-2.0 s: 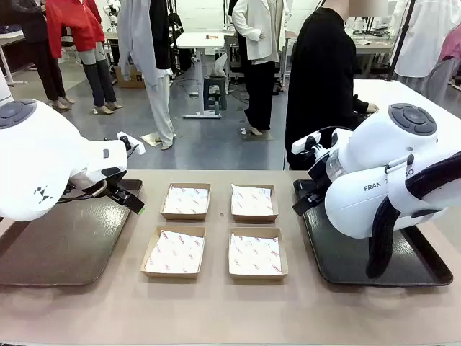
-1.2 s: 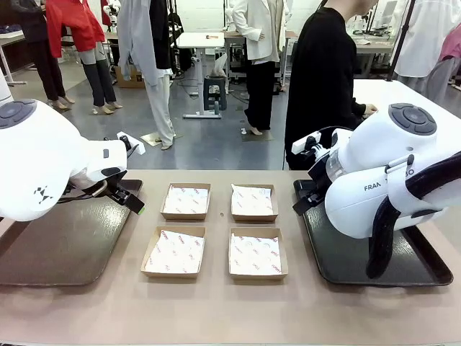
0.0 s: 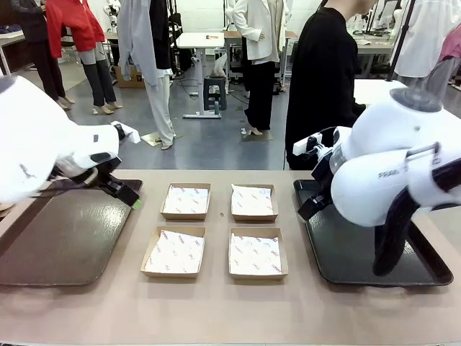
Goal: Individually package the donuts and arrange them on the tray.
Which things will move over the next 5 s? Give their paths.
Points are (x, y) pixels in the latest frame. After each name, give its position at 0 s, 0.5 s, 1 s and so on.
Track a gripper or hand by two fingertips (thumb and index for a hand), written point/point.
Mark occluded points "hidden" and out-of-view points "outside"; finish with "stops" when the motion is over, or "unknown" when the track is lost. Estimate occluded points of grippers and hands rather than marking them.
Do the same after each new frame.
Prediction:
small black serving tray: hidden hidden (392, 128) (392, 128) (391, 127) (381, 120) (354, 118) (304, 123) (256, 126) (231, 131) (223, 139)
chocolate donut: hidden hidden (371, 118) (371, 118) (370, 118) (362, 110) (342, 108) (305, 113) (267, 116) (247, 121) (242, 128)
red glazed donut: hidden hidden (380, 128) (380, 127) (380, 126) (367, 118) (332, 114) (280, 113) (237, 114) (215, 119) (207, 126)
yellow sprinkled donut: hidden hidden hidden hidden hidden (394, 121) (357, 119) (294, 123) (241, 126) (213, 131) (203, 139)
purple donut with white drizzle: hidden hidden hidden hidden (397, 119) (389, 112) (368, 113) (321, 121) (273, 126) (249, 132) (241, 140)
hand on the left: outside outside outside outside (409, 139)/(406, 146) (393, 128)/(388, 135) (337, 124)/(333, 130) (266, 118)/(262, 126) (215, 118)/(209, 125) (187, 123)/(179, 129) (175, 130)/(168, 136)
hand on the right: outside (372, 111)/(377, 110) (372, 112)/(377, 111) (371, 112)/(377, 111) (370, 112)/(376, 111) (364, 105)/(371, 105) (359, 107)/(366, 106) (333, 116)/(340, 117) (294, 124)/(302, 126) (275, 129)/(283, 132) (272, 137)/(280, 140)
robot's left gripper: (137, 206)/(114, 191) (88, 223)/(70, 205) (65, 228)/(48, 209) (70, 230)/(53, 212) (81, 198)/(82, 215) (38, 159)/(38, 193) (1, 172)/(5, 211) outside stops
robot's right gripper: (327, 200)/(302, 217) (363, 214)/(338, 232) (387, 218)/(361, 238) (382, 221)/(357, 239) (367, 225)/(362, 214) (423, 217)/(435, 184) (454, 239)/outside outside stops

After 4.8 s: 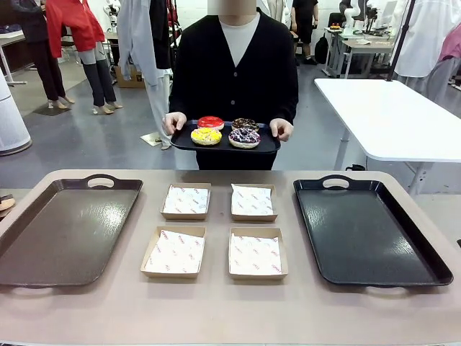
small black serving tray: (226, 136) (218, 142) (210, 149) (213, 150) (224, 145) (229, 141) (229, 139) (227, 137) (222, 136) (229, 130) (232, 128)
chocolate donut: (245, 126) (238, 131) (231, 136) (234, 136) (243, 132) (247, 129) (247, 127) (244, 125) (239, 124) (246, 119) (250, 117)
red glazed donut: (210, 124) (202, 129) (194, 133) (196, 135) (206, 131) (211, 128) (211, 126) (209, 124) (205, 123) (212, 118) (217, 116)
yellow sprinkled donut: (206, 136) (197, 142) (189, 148) (192, 150) (203, 146) (209, 142) (208, 140) (207, 137) (203, 136) (210, 130) (214, 128)
purple donut with white drizzle: (244, 138) (237, 144) (230, 150) (234, 151) (244, 147) (249, 143) (248, 140) (246, 138) (241, 137) (248, 130) (250, 128)
hand on the left: (179, 128)/(172, 133) (169, 133)/(162, 139) (159, 138)/(152, 144) (161, 141)/(155, 147) (173, 137)/(167, 143) (179, 133)/(173, 140) (179, 132)/(173, 138) (177, 130)/(171, 136) (172, 130)/(167, 136) (181, 125)/(176, 130) (187, 121)/(181, 127)
hand on the right: (274, 135)/(282, 138) (269, 140)/(277, 143) (264, 146)/(272, 148) (267, 146)/(275, 149) (275, 142)/(283, 145) (279, 138)/(287, 141) (279, 136)/(287, 139) (276, 134)/(284, 137) (271, 132)/(278, 135) (276, 127)/(284, 130) (278, 125)/(285, 128)
robot's right gripper: outside outside outside outside outside outside (447, 225)/(453, 189) (364, 167)/(342, 139) (319, 173)/(288, 167) (301, 177)/(272, 174) (301, 176)/(272, 174)

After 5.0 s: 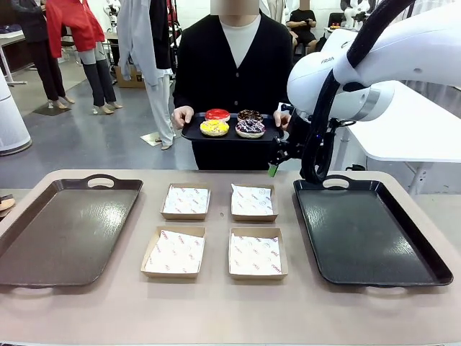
paper-lined cardboard box: (254, 203) (254, 203) (254, 203) (254, 203) (254, 203) (254, 203) (254, 203) (253, 203) (252, 204) (254, 176) (257, 159)
hand on the left: (187, 121)/(181, 127) (183, 122)/(177, 127) (182, 122)/(176, 128) (183, 123)/(177, 128) (183, 122)/(177, 128) (183, 122)/(177, 128) (183, 122)/(177, 128) (182, 122)/(176, 127) (181, 121)/(176, 127) (180, 119)/(174, 126) (201, 113)/(202, 115)
robot's right gripper: (301, 176)/(272, 174) (301, 176)/(272, 174) (295, 183)/(265, 182) (284, 188)/(256, 184) (287, 191)/(259, 188) (284, 203)/(260, 200) (280, 204)/(263, 203) (273, 204)/(272, 204) (273, 203)/(272, 203) (274, 169)/(273, 169) (282, 152)/(281, 152)

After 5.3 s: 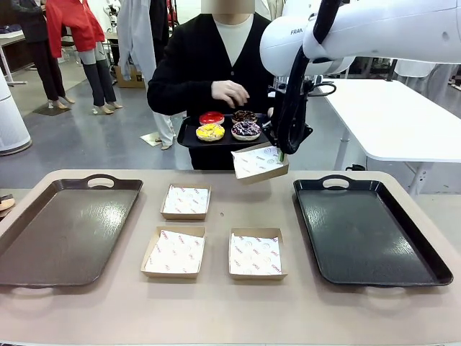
paper-lined cardboard box: (260, 163) (260, 162) (259, 161) (260, 161) (260, 162) (260, 162) (261, 162) (290, 154) (341, 167) (340, 190) (340, 190)
small black serving tray: (228, 130) (230, 133) (232, 135) (233, 137) (235, 139) (232, 143) (228, 147) (226, 143) (229, 139) (235, 139) (235, 137)
chocolate donut: (244, 118) (240, 112) (236, 107) (248, 142) (255, 160) (256, 161) (257, 161) (285, 153) (336, 165) (334, 189) (334, 190)
red glazed donut: (211, 119) (212, 121) (213, 124) hidden (215, 130) (212, 132) (208, 135) (205, 132) (210, 128) (215, 128) (216, 126)
yellow sprinkled donut: (210, 132) (212, 135) (214, 138) (216, 141) (217, 143) (215, 146) (210, 149) (207, 146) (210, 141) (216, 142) (216, 140)
purple donut with white drizzle: (246, 130) (248, 132) (250, 134) (252, 136) (253, 138) (251, 141) (246, 144) (244, 143) (248, 139) (254, 140) (253, 138)
hand on the left: (233, 107)/(247, 102) (231, 107)/(248, 104) (228, 108)/(249, 106) (233, 147)/(257, 145) (220, 148)/(240, 143) (195, 133)/(208, 128) (175, 130)/(182, 125) (173, 125)/(179, 120) (186, 122)/(192, 115) (205, 130)/(215, 119) (201, 129)/(206, 123)
hand on the right: (271, 120)/(278, 124) (271, 121)/(278, 125) (271, 122)/(279, 127) outside outside outside (274, 133)/(280, 137) (269, 133)/(276, 136) (274, 130)/(279, 134) (278, 131)/(285, 134) (279, 130)/(285, 134)
robot's left gripper: outside outside outside outside outside outside outside (41, 151)/(29, 184) (126, 152)/(95, 168) (164, 170)/(134, 172) (169, 170)/(140, 169)
robot's right gripper: (282, 160)/(282, 160) (282, 157)/(281, 157) (282, 157)/(281, 157) (282, 157)/(281, 157) (282, 157)/(281, 157) (282, 157)/(281, 157) (282, 157)/(281, 157) (318, 150)/(317, 150) (364, 167)/(363, 167) (361, 190)/(361, 190) (360, 191)/(359, 191)

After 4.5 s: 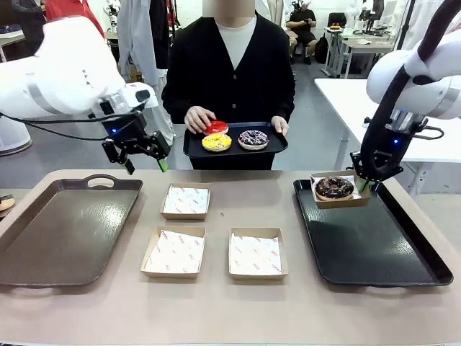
paper-lined cardboard box: (340, 190) (340, 190) (339, 191) (339, 192) (333, 199) (331, 199) (327, 194) (325, 192) stops
chocolate donut: (334, 189) (334, 190) (333, 190) (333, 191) (329, 199) (326, 199) (323, 194) (320, 192) stops
hand on the left: (205, 130)/(215, 119) (201, 129)/(206, 123) (197, 128)/(198, 128) (194, 127)/(190, 132) (195, 126)/(192, 132) stops
robot's left gripper: (164, 170)/(134, 172) (169, 170)/(140, 169) (168, 170)/(138, 169) (168, 171)/(138, 170) (169, 174)/(138, 172) (182, 178)/(152, 175) (182, 182)/(153, 179) (180, 186)/(152, 184) (181, 187)/(153, 185) (181, 188)/(153, 185) (183, 195)/(155, 192)
robot's right gripper: (361, 190)/(361, 190) (360, 191)/(359, 191) (360, 191)/(359, 191) (359, 193)/(359, 192) (355, 200)/(354, 200) (352, 198)/(352, 198) (346, 192)/(345, 191) (343, 192)/(343, 192) (341, 189)/(341, 189) stops

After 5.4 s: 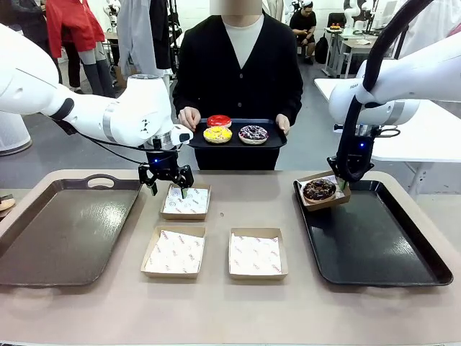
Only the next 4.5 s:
paper-lined cardboard box: (186, 201) (186, 201) (186, 201) (186, 201) (186, 201) (186, 202) (185, 194) (184, 174) (182, 160) (182, 158)
robot's left gripper: (183, 197)/(156, 194) (181, 198)/(154, 196) (171, 201)/(166, 200) (171, 200)/(164, 200) (167, 200)/(167, 200) (167, 200)/(167, 200) (167, 188)/(166, 188) (164, 162)/(164, 162) (162, 155)/(161, 155) (162, 152)/(161, 152)
robot's right gripper: (343, 188)/(342, 188) (342, 188)/(342, 188) (353, 187)/(332, 186) (355, 187)/(330, 185) (358, 186)/(329, 184) (358, 186)/(329, 184) (356, 180)/(329, 173) (382, 172)/(364, 151) (419, 180)/(412, 150) (426, 186)/(425, 156)

